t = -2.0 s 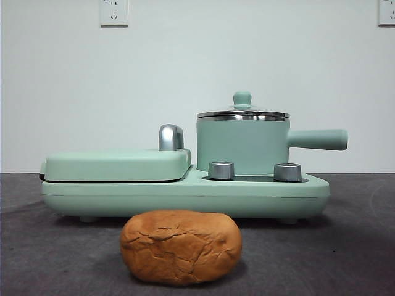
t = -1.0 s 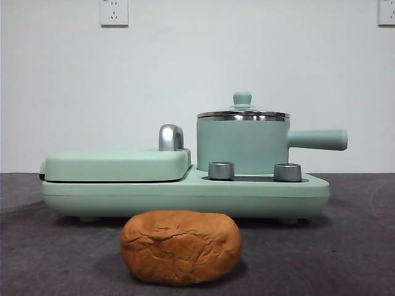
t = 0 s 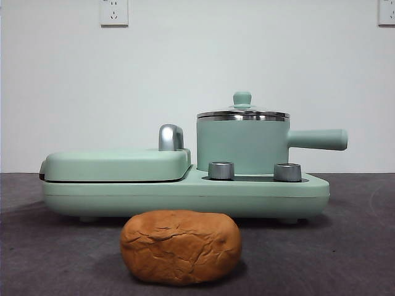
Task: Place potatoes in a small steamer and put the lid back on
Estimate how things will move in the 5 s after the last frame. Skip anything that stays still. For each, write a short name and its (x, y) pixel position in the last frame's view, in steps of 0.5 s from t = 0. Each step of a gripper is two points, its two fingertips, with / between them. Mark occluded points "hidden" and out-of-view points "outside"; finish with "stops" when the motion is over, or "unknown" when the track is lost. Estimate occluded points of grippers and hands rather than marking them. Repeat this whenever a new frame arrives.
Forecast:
glass lid with green knob: (243, 109) (243, 109) (243, 109) (243, 109) (243, 109) (243, 109) (243, 109) (243, 109) (243, 109) (237, 99) (207, 55)
left gripper: outside (12, 7)/(19, 2) (75, 4)/(87, 0) (161, 47)/(175, 40) (209, 68)/(224, 63) (235, 86)/(250, 81) (240, 100)/(254, 95) (241, 105)/(255, 102) (243, 104)/(256, 101) (237, 93)/(249, 91) (207, 42)/(220, 36)

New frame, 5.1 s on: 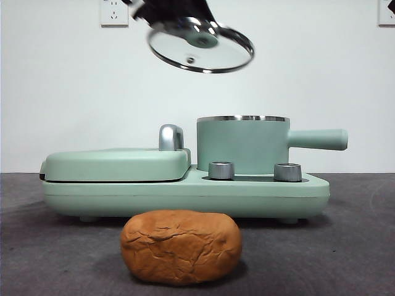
glass lid with green knob: (201, 46) (131, 30) (33, 60) (9, 36) (7, 33) (6, 33) (9, 31) stops
brown potato: (181, 247) (181, 247) (181, 247) (181, 247) (181, 245) (183, 238) (216, 101) (257, 71) (248, 96) hidden hidden
left gripper: (201, 31)/(214, 25) (139, 11)/(150, 5) (33, 38)/(46, 30) (9, 11)/(22, 4) (7, 7)/(19, 1) (6, 7)/(18, 1) (9, 6)/(21, 0) stops
right gripper: (389, 7)/(394, 12) (384, 5)/(392, 9) (323, 38)/(327, 52) (241, 118)/(246, 128) (191, 196)/(202, 198) (186, 234)/(207, 225) (208, 99)/(238, 96) (246, 69)/(278, 67) (236, 102)/(261, 101) (232, 130)/(251, 128) (229, 121)/(248, 122)

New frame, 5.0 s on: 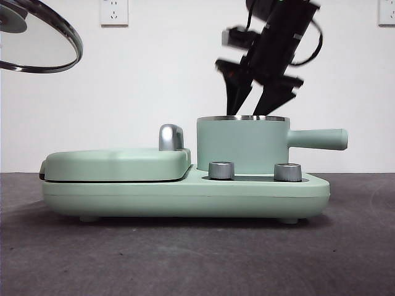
glass lid with green knob: (9, 31) (9, 31) (17, 32) (70, 35) (155, 52) (213, 75) (237, 86) (240, 104) (241, 106) (243, 109) (243, 109)
left gripper: (9, 6)/(21, 0) (9, 6)/(21, 0) (17, 7)/(30, 1) (72, 13)/(85, 7) (157, 36)/(170, 31) (214, 66)/(226, 61) (237, 78)/(249, 74) (241, 98)/(253, 94) (242, 100)/(254, 97) (244, 104)/(256, 101) (244, 105)/(256, 102)
right gripper: (228, 121)/(248, 122) (267, 25)/(296, 33) (316, 26)/(351, 38) (340, 43)/(376, 55) (340, 47)/(375, 58) (342, 47)/(378, 58) (343, 48)/(379, 58) (346, 49)/(381, 59) (346, 49)/(382, 58) stops

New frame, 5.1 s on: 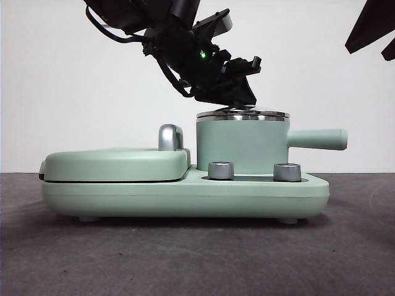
left gripper: (244, 105)/(256, 102) (243, 105)/(255, 102) (240, 104)/(254, 101) (221, 95)/(241, 91) (177, 65)/(199, 53) (109, 76)/(133, 57) (54, 67)/(79, 43) (52, 56)/(58, 50) (41, 51)/(47, 45) (27, 41)/(33, 36) outside
right gripper: (348, 50)/(384, 57) (348, 50)/(384, 57) (348, 50)/(385, 58) (350, 53)/(386, 60) (350, 55)/(387, 62) (312, 64)/(347, 72) (281, 67)/(315, 75) (292, 63)/(299, 69) stops

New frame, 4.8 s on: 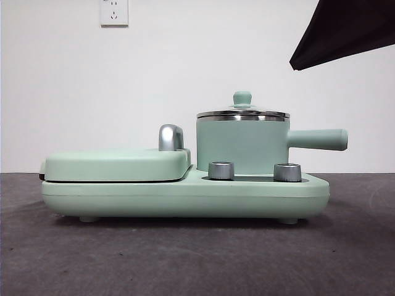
right gripper: (291, 62)/(297, 68) (291, 62)/(297, 68) (311, 62)/(318, 68) (345, 61)/(351, 67) outside outside outside outside outside outside outside

